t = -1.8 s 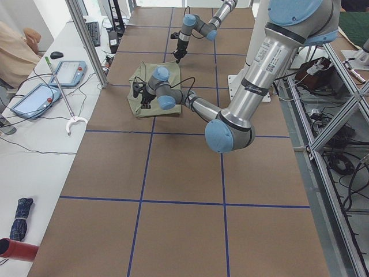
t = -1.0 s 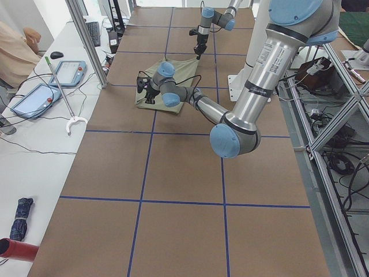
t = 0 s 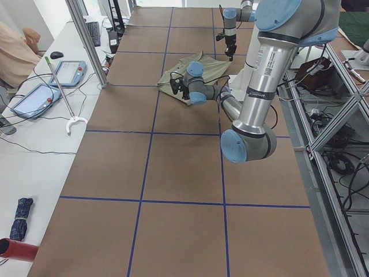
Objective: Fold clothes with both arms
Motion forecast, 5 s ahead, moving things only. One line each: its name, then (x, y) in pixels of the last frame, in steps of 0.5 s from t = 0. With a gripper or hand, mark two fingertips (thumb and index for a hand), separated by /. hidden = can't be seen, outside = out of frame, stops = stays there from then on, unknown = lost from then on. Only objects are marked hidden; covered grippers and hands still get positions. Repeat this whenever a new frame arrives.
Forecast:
olive green shirt: (191, 78) (193, 77) (195, 77) (196, 77) (193, 77) (184, 79) (175, 82) (172, 84) stops
human hand on the left: (37, 39)/(35, 35) (37, 39)/(35, 35) (37, 39)/(35, 35) (37, 39)/(35, 35) (37, 39)/(35, 35) (37, 40)/(35, 35) (37, 40)/(35, 35) (37, 40)/(35, 35) (37, 40)/(35, 35) (37, 40)/(35, 35) (21, 28)/(22, 23)
robot's left gripper: (183, 98)/(181, 92) (191, 105)/(189, 98) (192, 105)/(190, 99) (190, 102)/(190, 101) (174, 100)/(174, 99) (145, 97)/(145, 96) (135, 94)/(135, 94) (129, 94)/(129, 93) (126, 98)/(126, 96) (128, 106)/(128, 100) (136, 107)/(135, 100)
robot's right gripper: (231, 62)/(232, 61) (235, 61)/(236, 61) (236, 61)/(236, 61) (237, 61)/(238, 60) (233, 59)/(238, 56) (223, 55)/(230, 52) (209, 51)/(217, 50) (201, 51)/(209, 50) (193, 56)/(200, 54) (192, 63)/(196, 57) (198, 69)/(198, 62)

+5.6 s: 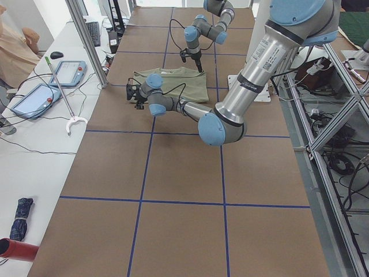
human hand on the left: (2, 13)/(6, 9) (4, 13)/(9, 8) (8, 15)/(13, 10) (16, 21)/(21, 17) (24, 27)/(28, 23) (29, 31)/(33, 28) (28, 31)/(32, 28) (28, 31)/(31, 28) (26, 31)/(30, 28) (26, 30)/(29, 26) (25, 29)/(28, 25)
human hand on the right: (25, 33)/(22, 29) (25, 33)/(22, 29) (26, 33)/(23, 29) (27, 34)/(25, 29) (28, 34)/(27, 29) (28, 35)/(28, 29) (28, 34)/(27, 29) (27, 34)/(25, 28) (24, 31)/(15, 27) (22, 30)/(13, 27) (19, 29)/(10, 27)
robot's right gripper: (201, 72)/(198, 64) (201, 75)/(198, 66) (202, 76)/(199, 67) (202, 74)/(199, 65) (207, 63)/(203, 54) (204, 62)/(200, 53) (190, 68)/(187, 60) (183, 75)/(180, 66) (177, 72)/(174, 64) (174, 63)/(171, 54) (174, 62)/(173, 54)

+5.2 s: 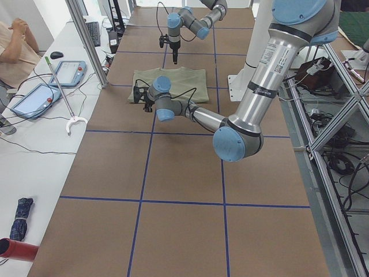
human hand on the left: (24, 28)/(27, 25) (23, 28)/(25, 23) (22, 27)/(24, 22) (20, 26)/(22, 21) stops
human hand on the right: (18, 28)/(9, 27) (18, 27)/(10, 24) (17, 26)/(10, 21) stops
robot's left gripper: (145, 109)/(144, 102) (148, 108)/(147, 101) (148, 109)/(148, 102) (148, 109)/(148, 102) (148, 109)/(147, 102) (147, 109)/(147, 101) (147, 108)/(147, 101) (147, 108)/(147, 100) (149, 106)/(148, 98) (165, 100)/(162, 92) (190, 100)/(186, 93)
robot's right gripper: (177, 64)/(177, 56) (185, 70)/(190, 64) (193, 74)/(200, 69) (196, 75)/(203, 71) (196, 75)/(203, 71) (197, 75)/(203, 72) (199, 75)/(201, 73) (201, 73)/(201, 73) stops

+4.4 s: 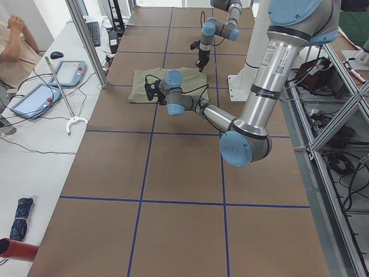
olive green shirt: (170, 85) (170, 85) (170, 85) (170, 85) (170, 85) (170, 85) (172, 83) (175, 82) (171, 82) (166, 83) (162, 84)
robot's left gripper: (158, 102)/(156, 93) (184, 100)/(181, 92) (201, 101)/(197, 94) (208, 102)/(203, 96) (210, 104)/(206, 98) (208, 101)/(208, 100) (210, 92)/(209, 92) (212, 76)/(212, 76) (190, 70)/(190, 70) (169, 79)/(169, 78) (158, 86)/(158, 86)
robot's right gripper: (201, 72)/(202, 72) (202, 72)/(202, 72) (202, 72)/(203, 71) (202, 71)/(203, 71) (202, 71)/(203, 71) (202, 71)/(203, 71) (205, 68)/(205, 68) (206, 59)/(206, 59) (190, 53)/(190, 53) (170, 57)/(170, 57) (158, 63)/(159, 63)

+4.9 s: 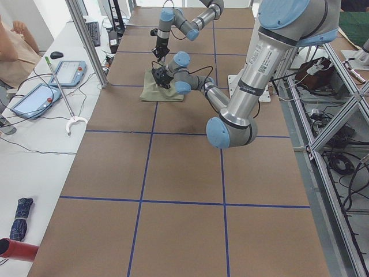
human hand on the right: (13, 29)/(13, 23) (14, 29)/(13, 23) (14, 24)/(11, 18) (13, 19)/(8, 12) (12, 17)/(6, 12) (12, 16)/(7, 12) (13, 15)/(8, 11) stops
robot's left gripper: (159, 85)/(159, 85) (146, 92)/(146, 92) (139, 102)/(137, 95) (137, 114)/(138, 107) (130, 134)/(133, 126) (123, 156)/(128, 148) (133, 165)/(138, 155) (148, 175)/(155, 160) (152, 175)/(160, 157) (153, 172)/(160, 153) (162, 189)/(167, 170)
robot's right gripper: (159, 63)/(160, 62) (152, 65)/(152, 65) (144, 58)/(149, 55) (144, 48)/(150, 43) (150, 25)/(153, 20) (165, 10)/(167, 6) (173, 9)/(174, 5) stops

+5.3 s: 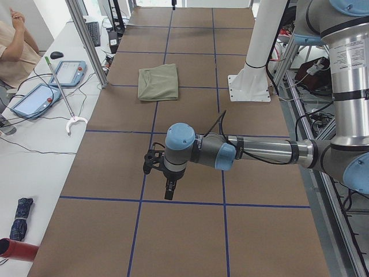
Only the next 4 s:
human hand on the left: (14, 17)/(10, 8) (14, 17)/(12, 8) (18, 25)/(18, 18) (22, 33)/(24, 28) (26, 41)/(29, 38) (32, 46)/(36, 47) (39, 51)/(43, 55) (44, 56)/(49, 62) (45, 56)/(51, 63)
human hand on the right: (17, 16)/(13, 12) (17, 16)/(14, 11) (23, 18)/(22, 14) (29, 20)/(31, 17) (33, 21)/(37, 19) (31, 16)/(33, 13) (30, 11)/(28, 6) (30, 9)/(26, 3) (43, 22)/(39, 16)
robot's left gripper: (168, 197)/(172, 177) (176, 193)/(180, 173) (184, 187)/(186, 167) (183, 181)/(185, 162) (178, 183)/(180, 164) (174, 186)/(178, 167) (169, 190)/(176, 172) (170, 193)/(177, 174) (171, 198)/(180, 179)

